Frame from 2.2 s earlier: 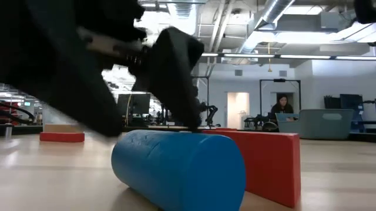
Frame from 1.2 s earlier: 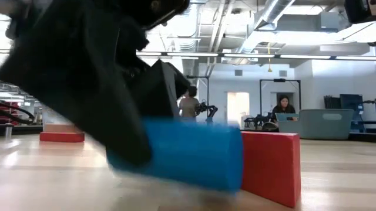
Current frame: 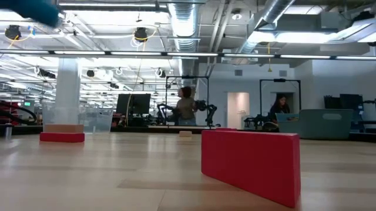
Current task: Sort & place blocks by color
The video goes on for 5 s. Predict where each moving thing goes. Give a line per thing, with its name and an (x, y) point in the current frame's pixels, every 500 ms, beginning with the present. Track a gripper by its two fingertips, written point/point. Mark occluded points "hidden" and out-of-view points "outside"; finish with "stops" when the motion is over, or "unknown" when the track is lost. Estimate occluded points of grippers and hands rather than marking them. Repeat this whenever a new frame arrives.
robot's left gripper: (18, 12)/outside outside outside outside outside (80, 31)/(93, 10) (147, 54)/(153, 44) (165, 59)/(165, 53) (207, 58)/(207, 52) (218, 78)/(220, 75) (234, 100)/(233, 99)
robot's right gripper: outside outside outside outside outside (238, 2)/(239, 11) (281, 51)/(285, 55) (264, 67)/(269, 70) (258, 71)/(263, 73) (264, 56)/(270, 60) (269, 51)/(279, 61)

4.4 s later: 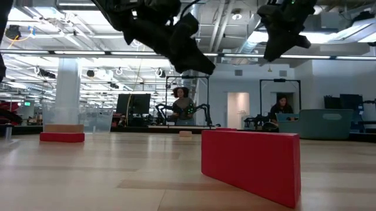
small red block: (226, 132) (226, 132) (226, 132) (225, 131) (195, 113) (129, 84) (85, 108) (77, 124) (75, 127) stops
robot's left gripper: (213, 72)/(215, 69) (231, 94)/(231, 90) (232, 122)/(229, 123) (226, 137)/(224, 139) (209, 119)/(212, 117) (129, 86)/(133, 86) (84, 110)/(89, 111) (75, 114)/(84, 117) (103, 98)/(114, 96) (147, 66)/(150, 58) (169, 11)/outside
robot's right gripper: (264, 59)/(268, 62) (270, 49)/(280, 59) (272, 54)/(283, 65) (280, 51)/(291, 62) (280, 51)/(290, 62) (271, 52)/(281, 63) (267, 47)/(277, 59) (256, 61)/(268, 69) (247, 84)/(258, 95) (223, 68)/(243, 90) (253, 23)/(275, 64)

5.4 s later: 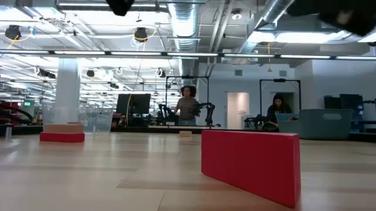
red triangular block: (252, 166) (252, 166) (228, 171) (204, 177) (191, 179) (178, 181) (175, 180) (171, 166) (174, 118) (179, 64) (183, 9)
robot's left gripper: outside (158, 5)/outside (163, 45)/(142, 23) (169, 60)/(152, 44) (173, 63)/(159, 49) (165, 68)/(150, 50) (153, 73)/(134, 55) (153, 74)/(134, 57) (155, 51)/(144, 12) (169, 31)/outside (180, 11)/(181, 6)
robot's right gripper: outside/(299, 8) (211, 39)/(233, 84) (266, 100)/(282, 125) (266, 160)/(274, 163) (219, 144)/(229, 152) outside/(216, 199) (158, 183)/(193, 181) (168, 172)/(186, 173) (211, 72)/(217, 80) (190, 11)/(196, 22) (187, 13)/(194, 22)

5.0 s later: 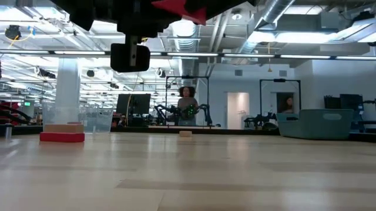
red triangular block: (183, 9) (186, 43) (118, 80) (96, 100) (80, 115) (78, 121) (78, 121) (78, 121) hidden hidden (78, 121)
robot's left gripper: (180, 11)/(181, 6) (184, 41)/(184, 39) (119, 79)/(119, 79) (90, 98)/(91, 98) (79, 111)/(83, 112) (77, 106)/(88, 105) (83, 54)/(90, 47) (75, 48)/(79, 40) (84, 50)/(86, 45) (94, 63)/(95, 59) (95, 62)/(95, 58)
robot's right gripper: (187, 13)/(194, 22) (197, 39)/(217, 51) (200, 54)/(224, 65) (180, 59)/(206, 74) (176, 52)/(204, 71) (157, 30)/(184, 56) (83, 67)/(110, 80) (53, 118)/(81, 121) (67, 128)/(90, 129) (65, 143)/(88, 142) (76, 144)/(84, 144)

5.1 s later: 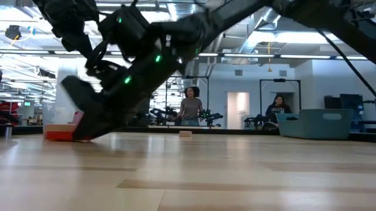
flat red rectangular block: (68, 136) (126, 76) (137, 59) (148, 42) (148, 40) (129, 59) (110, 79) (98, 112) (88, 128) stops
robot's left gripper: (95, 61)/(94, 56) (116, 45)/(110, 39) (143, 33)/(133, 28) (158, 41)/(150, 36) (160, 39)/(156, 35) (148, 61)/(148, 59) (103, 83)/(107, 83) (94, 101)/(101, 102) (90, 109)/(100, 110) (108, 85)/(114, 81) (101, 95)/(102, 91)
robot's right gripper: (78, 138)/(87, 139) (134, 73)/(140, 75) (163, 36)/(168, 40) (163, 28)/(169, 32) (165, 26)/(171, 31) (171, 30)/(186, 37) (198, 48)/(214, 50) (198, 83)/(211, 83) (189, 78)/(199, 81) (154, 55)/(164, 67) (187, 57)/(196, 68)

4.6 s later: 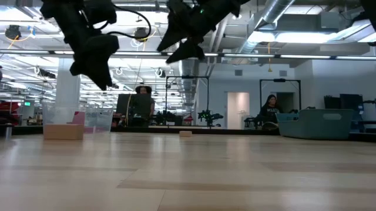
tan wooden block: (63, 132) (62, 132) (61, 132) (56, 131) (56, 131) (58, 131) (74, 132) (80, 132) (80, 132) (80, 132) (109, 113)
robot's left gripper: (106, 89)/(111, 86) (100, 101)/(99, 97) (82, 129)/(78, 130) (88, 130)/(83, 131) (79, 120)/(71, 120) (68, 124)/(64, 125) (107, 114)/(107, 112) (97, 112)/(91, 111) (86, 122)/(76, 123) (86, 127)/(71, 129) (89, 131)/(85, 132)
robot's right gripper: (158, 51)/(167, 63) (192, 60)/(201, 72) (189, 43)/(197, 60) stops

